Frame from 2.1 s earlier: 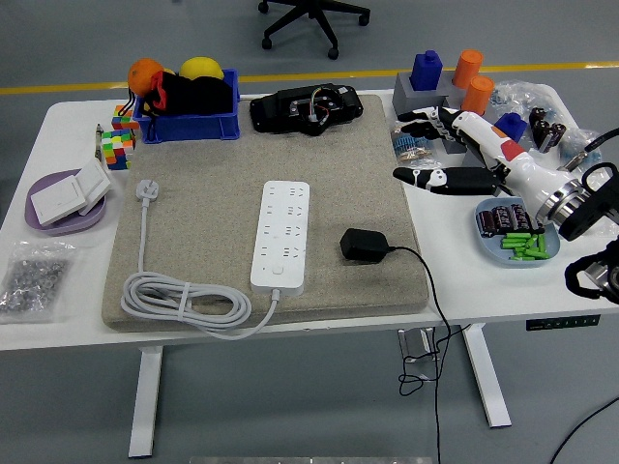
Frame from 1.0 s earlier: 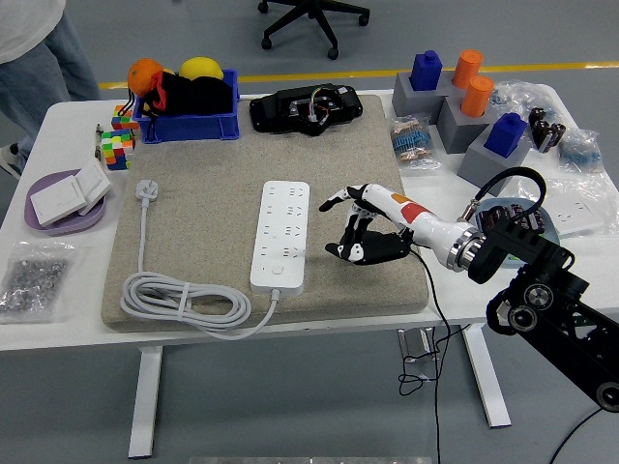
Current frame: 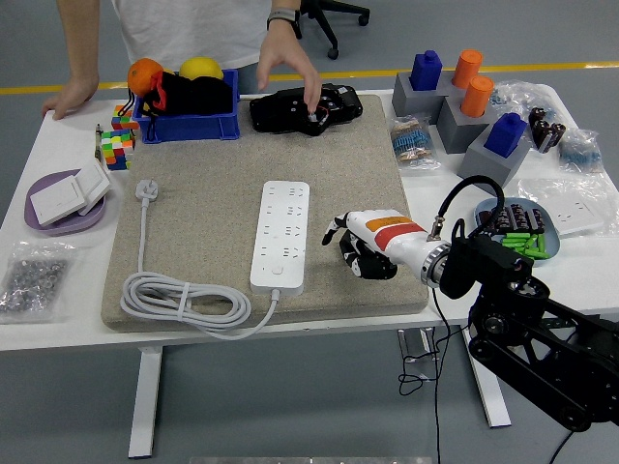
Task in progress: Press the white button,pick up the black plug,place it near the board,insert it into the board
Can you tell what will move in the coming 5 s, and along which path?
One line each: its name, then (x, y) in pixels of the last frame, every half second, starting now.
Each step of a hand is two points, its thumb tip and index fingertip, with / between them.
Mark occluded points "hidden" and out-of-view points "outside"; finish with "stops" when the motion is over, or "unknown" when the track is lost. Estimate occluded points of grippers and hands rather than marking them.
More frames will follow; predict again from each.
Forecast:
black plug adapter: (365, 246) (365, 246) hidden hidden hidden hidden hidden (376, 279) stops
robot hand: (341, 244)/(323, 244) (332, 264)/(313, 267) (328, 246)/(309, 247) (331, 249)/(310, 252) (341, 257)/(323, 260) (333, 274)/(314, 277) (320, 290)/(300, 294) (313, 308)/(294, 314) (310, 308)/(289, 308) (308, 312)/(284, 305) (311, 317)/(287, 311)
human hand on the left: (55, 118)/(43, 114) (52, 119)/(44, 111) (51, 119)/(43, 112) (49, 120)/(45, 108) (45, 128)/(41, 115) (44, 136)/(40, 122) (42, 141)/(38, 126) stops
human hand on the right: (260, 89)/(311, 110) (256, 189)/(313, 203) (258, 195)/(312, 205) (259, 197)/(313, 207) (265, 209)/(318, 215) (267, 220)/(323, 225) (268, 228)/(325, 233) stops

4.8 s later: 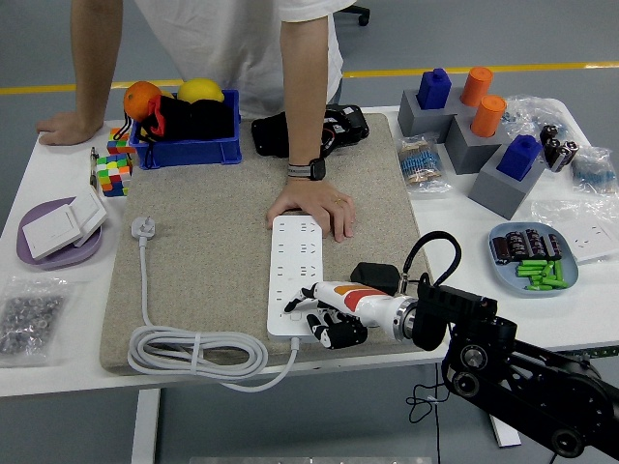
robot hand: (309, 316)/(285, 310) (314, 317)/(291, 312) (319, 317)/(295, 313) (310, 309)/(287, 311) (306, 248)/(279, 246) (319, 291)/(296, 262) (326, 292)/(325, 215) (358, 298)/(352, 233) (373, 296)/(367, 249) (373, 303)/(370, 250) (368, 307)/(364, 255)

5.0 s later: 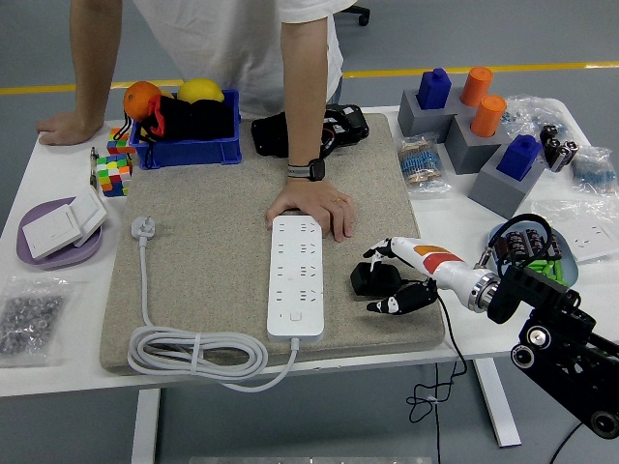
black plug adapter: (376, 279) (376, 279) (376, 279) (376, 279) (376, 280) (376, 281) (374, 281) (374, 282) (373, 283) (358, 263) (326, 264)
robot hand: (368, 307)/(364, 255) (368, 289)/(365, 242) (370, 292)/(365, 246) (376, 292)/(369, 247) (378, 293)/(372, 252) (376, 294)/(376, 256) (374, 294)/(376, 255) (372, 296)/(375, 255) (371, 297)/(373, 252) (358, 278)/(361, 226) (328, 280)/(325, 223)

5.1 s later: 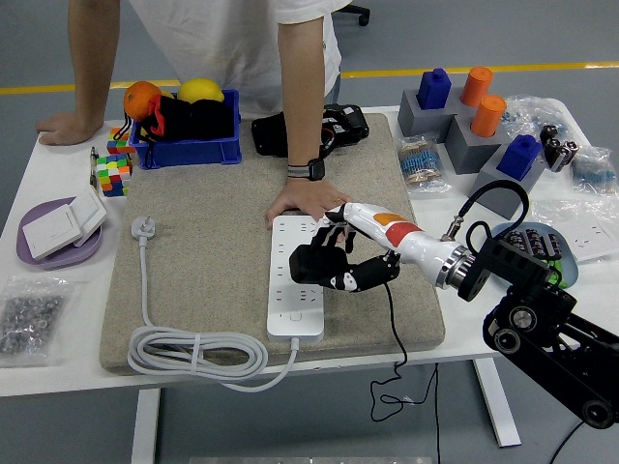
black plug adapter: (318, 265) (312, 277) (309, 283) (313, 287) (317, 284) (318, 285) (315, 287) (314, 288) stops
robot hand: (321, 281)/(317, 224) (313, 292)/(306, 238) (310, 298)/(306, 236) (313, 302)/(309, 241) (317, 299)/(313, 239) (317, 299)/(313, 239) (313, 301)/(307, 242) (311, 304)/(305, 245) stops

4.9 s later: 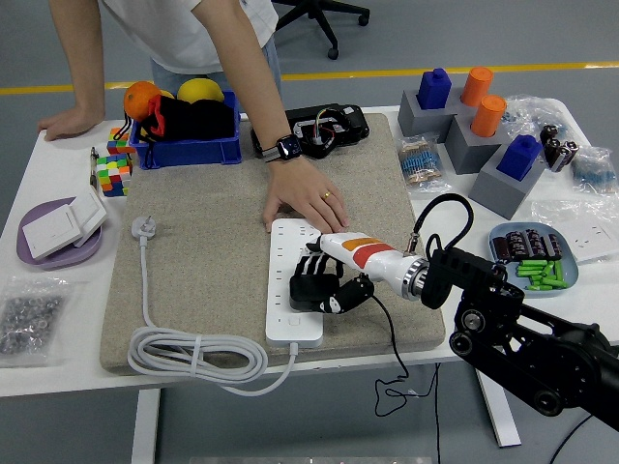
robot hand: (312, 306)/(307, 246) (314, 312)/(306, 247) (304, 310)/(287, 249) (321, 256)/(315, 190) (376, 171)/(379, 118) (462, 130)/(472, 86) (528, 122)/(539, 85) (552, 114)/(562, 81) (564, 112)/(578, 76) (574, 128)/(595, 88) (581, 143)/(607, 101)
human hand on the left: (46, 138)/(39, 128) (46, 138)/(39, 128) (76, 79)/(65, 79) outside outside outside outside outside outside outside outside
human hand on the right: (268, 231)/(330, 236) (269, 229)/(331, 238) (277, 155)/(320, 157) (100, 104)/(120, 102) outside outside outside outside outside outside outside

